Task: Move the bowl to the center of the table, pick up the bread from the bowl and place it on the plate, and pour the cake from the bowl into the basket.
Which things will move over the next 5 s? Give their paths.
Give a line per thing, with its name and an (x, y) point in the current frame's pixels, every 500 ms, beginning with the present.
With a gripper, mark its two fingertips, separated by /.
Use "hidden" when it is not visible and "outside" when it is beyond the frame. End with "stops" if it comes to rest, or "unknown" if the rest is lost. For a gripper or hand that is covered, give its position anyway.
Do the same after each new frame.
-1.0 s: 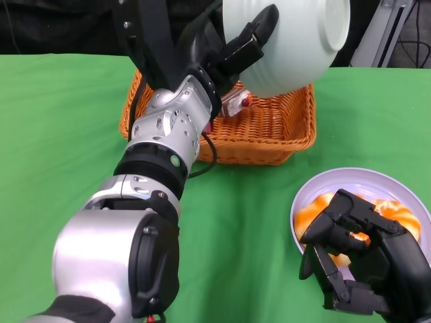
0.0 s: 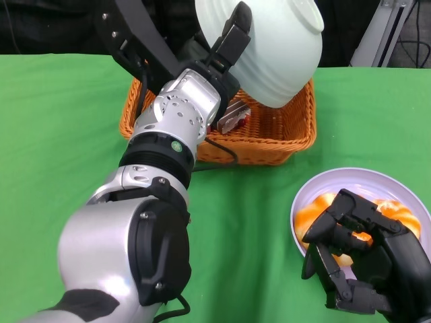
pale green bowl: (259, 40) (277, 36) (294, 31) (312, 27) (303, 71) (278, 98) (254, 126) (223, 168) (187, 219) (170, 231) (168, 230)
left gripper: (242, 3)/(230, 12) (264, 17)/(250, 15) (285, 31)/(270, 17) (306, 45)/(290, 20) (263, 126)/(271, 91) (233, 159)/(244, 131) (202, 192)/(216, 170) (168, 234)/(183, 218) (132, 281)/(146, 272) (122, 292)/(134, 285) (126, 293)/(149, 282)
right gripper: (304, 278)/(304, 241) (305, 277)/(305, 240) (306, 276)/(306, 238) (307, 275)/(307, 237) (310, 273)/(310, 233) (313, 269)/(313, 229) (315, 266)/(316, 224) (315, 266)/(317, 223) (315, 266)/(317, 224) (316, 268)/(317, 226) (316, 270)/(317, 228)

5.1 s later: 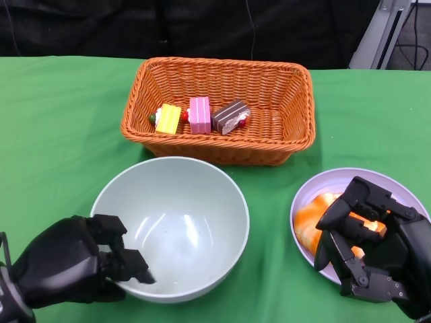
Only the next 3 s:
left gripper: (127, 293)/(154, 281) (113, 321)/(178, 252) (131, 277)/(173, 183) (151, 277)/(182, 199) (171, 289)/(194, 235) (191, 301)/(206, 271) (195, 303)/(209, 273)
right gripper: (317, 271)/(317, 228) (317, 273)/(316, 231) (317, 276)/(315, 234) (307, 282)/(303, 242) (295, 288)/(288, 251) (284, 295)/(273, 260) (276, 299)/(266, 264)

